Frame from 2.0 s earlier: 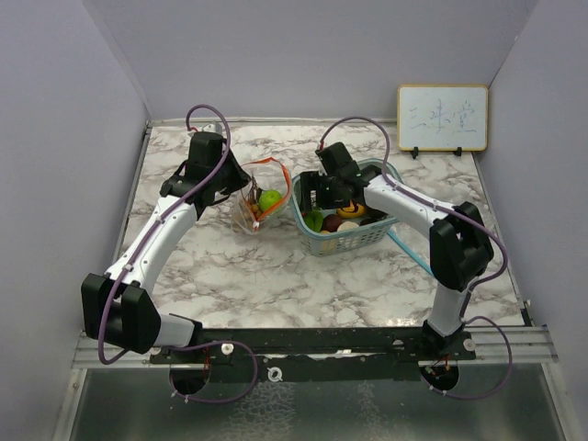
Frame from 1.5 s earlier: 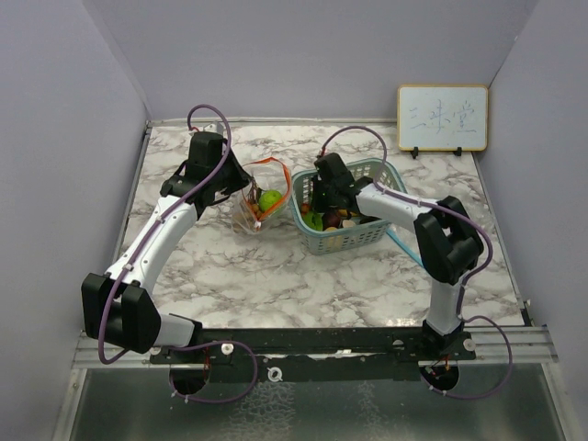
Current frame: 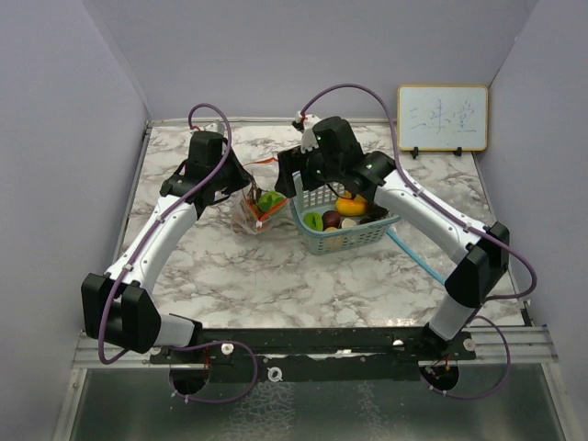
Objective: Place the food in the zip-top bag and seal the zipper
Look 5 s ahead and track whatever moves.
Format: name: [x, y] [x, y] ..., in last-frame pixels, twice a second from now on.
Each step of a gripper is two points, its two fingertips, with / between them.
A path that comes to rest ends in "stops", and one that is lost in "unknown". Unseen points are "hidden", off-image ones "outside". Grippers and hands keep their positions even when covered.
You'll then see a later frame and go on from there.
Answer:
round yellow peach: [332, 233] [332, 233] [335, 232] [338, 221] [311, 163] [287, 188] [272, 204] stops
dark red plum: [332, 220] [332, 219] [331, 219] [327, 214] [327, 213] [327, 213] [327, 213] [327, 213] [326, 213] stops
robot's right gripper: [277, 187]/[303, 175] [322, 203]/[350, 198] [329, 235]/[355, 231] [342, 231]/[349, 230] [314, 170]/[324, 167] [272, 175]/[280, 172] [269, 181]/[295, 172] [323, 195]/[352, 192] [330, 229]/[356, 224] [335, 230]/[346, 227] [325, 186]/[330, 185]

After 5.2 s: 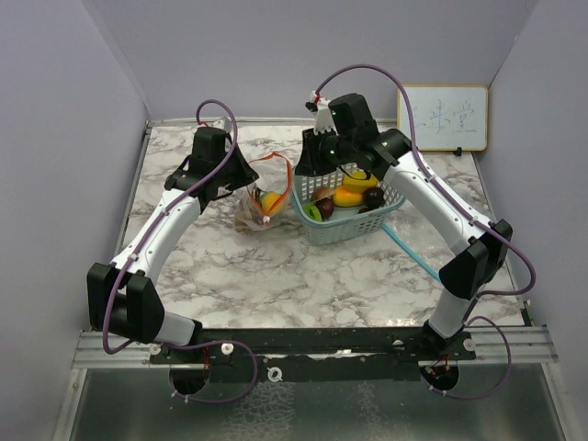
brown mushroom-like food: [322, 195] [322, 196] [322, 196] [322, 196] [327, 199] [317, 175] [293, 164] [268, 188] stops
robot's right gripper: [297, 170]/[301, 169] [275, 179]/[285, 176] [306, 167]/[338, 163] [311, 196]/[337, 196] [318, 193]/[327, 194] [323, 177]/[329, 177] [269, 172]/[275, 170] [260, 180]/[283, 176] [290, 162]/[321, 157] [316, 193]/[339, 190] [323, 221]/[346, 218]

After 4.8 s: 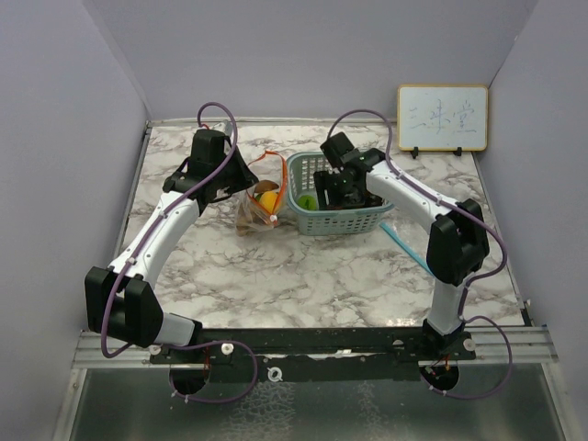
dark red plum: [333, 210] [331, 210] [330, 209] [328, 208] [326, 210] [328, 212] [326, 211] [326, 206] [326, 205] [317, 195] [273, 174]
orange mango: [349, 198] [349, 199] [349, 199] [349, 199] [349, 200] [350, 202] [346, 202] [334, 198] stops
robot's right gripper: [321, 212]/[344, 209] [319, 222]/[341, 219] [329, 217]/[336, 215] [315, 196]/[336, 195] [312, 201]/[333, 202] [322, 198]/[344, 198] [324, 209]/[346, 206] [315, 214]/[336, 211] [319, 215]/[333, 213] [307, 174]/[322, 171] [267, 168]/[279, 165]

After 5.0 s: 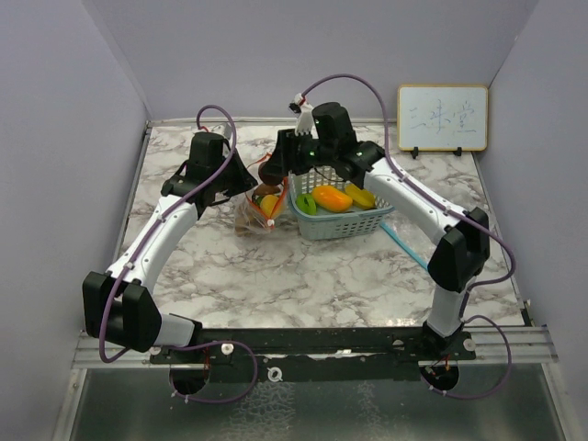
clear bag with orange zipper: [262, 197] [262, 197] [262, 196] [262, 196] [261, 197] [259, 197] [263, 177] [256, 183] [260, 183] [257, 188] [257, 188]
small red-orange fruit sprig with leaves: [258, 201] hidden hidden hidden hidden [266, 220] [271, 197] [255, 207] [263, 202] [258, 207] [257, 208]
round yellow peach: [269, 205] [269, 206] hidden hidden hidden [271, 197] [274, 177] [263, 189] [269, 186] [265, 192] [266, 193]
dark red plum: [270, 173] [262, 192] hidden hidden hidden [257, 185] [261, 169] [258, 171] [265, 166] [261, 172] [260, 175]
green apple: hidden hidden hidden hidden hidden hidden hidden [261, 209] [273, 199] [269, 206] [268, 208]
bunch of tan grapes: [249, 217] [249, 217] [250, 215] [251, 213] [251, 214] [250, 214] [255, 192] [239, 202] [246, 200] [241, 207] [241, 207]
robot's left gripper: [257, 182]/[257, 182] [257, 182]/[257, 182] [265, 171]/[265, 171] [271, 174]/[271, 174] [264, 176]/[269, 176] [203, 166]/[238, 168] [208, 169]/[242, 179] [225, 166]/[255, 180] [240, 166]/[264, 177] [250, 163]/[260, 167] [257, 174]/[257, 174]
robot's right gripper: [264, 170]/[276, 167] [257, 177]/[281, 173] [261, 204]/[272, 184] [261, 224]/[272, 206] [262, 209]/[263, 208] [241, 167]/[242, 166] [247, 156]/[248, 156] [245, 153]/[246, 153] [243, 154]/[244, 154] [243, 155]/[244, 155] [256, 147]/[270, 147]

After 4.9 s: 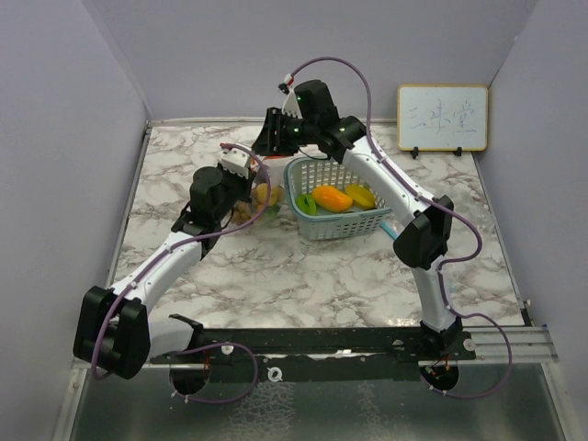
clear bag with orange zipper: [258, 190] [252, 176] [251, 198] [260, 198] stops
small red-orange fruit sprig with leaves: [258, 209] [247, 201] [248, 224] [256, 223] [253, 220] [258, 224] [257, 224] [254, 226] [251, 224] [257, 223] [256, 222]
round yellow peach: [266, 195] [261, 183] [262, 206] [272, 207] [271, 206] [275, 209] [273, 209] [271, 211] [268, 209] stops
brown mushroom-like food: [277, 195] [272, 186] [275, 212] [285, 215] [282, 212] [287, 217] [286, 217] [283, 219] [281, 217] stops
dark red plum: [260, 176] [258, 164] [262, 186] [275, 187] [275, 184] [278, 188] [278, 189] [276, 192] [274, 190] stops
green apple: [269, 209] [259, 202] [256, 229] [265, 229] [263, 226] [267, 230] [266, 230] [263, 233] [260, 232] [266, 230] [265, 229]
bunch of tan grapes: [243, 209] [229, 194] [230, 214] [237, 210] stops
robot's left gripper: [256, 171]/[256, 171] [256, 153]/[256, 153] [254, 171]/[254, 171] [265, 170]/[265, 170] [267, 171]/[267, 171] [269, 172]/[269, 172] [269, 172]/[269, 172] [267, 174]/[267, 174] [261, 169]/[264, 171] [266, 162]/[267, 163] [263, 161]/[263, 161]
robot's right gripper: [251, 151]/[261, 153] [272, 131]/[282, 114] [278, 148]/[275, 128] [265, 173]/[262, 155] [261, 161]/[259, 147] [259, 166]/[257, 152] [256, 160]/[256, 155] [257, 155]/[257, 151] [260, 149]/[260, 145] [260, 161]/[260, 157] [263, 159]/[263, 155]

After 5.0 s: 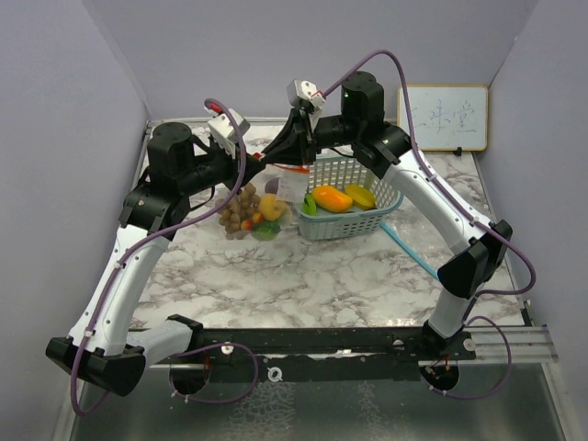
clear bag with orange zipper: [261, 200] [254, 190] [238, 182] [225, 182] [215, 194] [204, 206] [202, 209] [198, 204] stops
clear bag with blue zipper: [439, 231] [439, 231] [439, 231] [439, 231] [439, 231] [439, 231] [436, 163] [389, 105] [357, 88] [353, 96] [342, 112]
small red-orange fruit sprig with leaves: [256, 222] [246, 215] [233, 202] [234, 198] [221, 208] [207, 218] [204, 222] hidden hidden hidden hidden
round yellow peach: [272, 207] [263, 199] [245, 186] [236, 177] [223, 186] [209, 196] [209, 200] [207, 200] [206, 199] [206, 199] hidden
brown mushroom-like food: [284, 214] [275, 207] [258, 192] [253, 175] hidden hidden hidden hidden hidden hidden hidden
dark red plum: [275, 187] [268, 180] [247, 170] [228, 161] hidden hidden hidden [198, 192] [198, 192] [198, 192] hidden
green apple: [266, 230] [257, 222] [244, 209] [243, 201] [228, 212] [213, 222] [210, 224] [210, 225] hidden hidden [210, 226]
bunch of tan grapes: [238, 210] [228, 202] [214, 193] [212, 199] [202, 211] [192, 223] [190, 225] [184, 213] [181, 208] stops
robot's left gripper: [264, 162]/[264, 162] [248, 145]/[248, 145] [228, 141]/[228, 141] [200, 143]/[200, 143] [202, 141]/[239, 145] [218, 125]/[253, 136] [235, 118]/[267, 135] [287, 117]/[310, 141] [336, 121]/[355, 144] [338, 127]/[343, 133] [325, 119]/[325, 119]
robot's right gripper: [263, 159]/[262, 156] [281, 160]/[281, 157] [299, 155]/[300, 153] [332, 131]/[365, 123] [422, 164]/[453, 179] [407, 213]/[434, 224] [429, 173]/[430, 174] [393, 89]/[394, 90] [362, 84]/[362, 85] [357, 94]/[358, 95] [348, 94]/[365, 99]

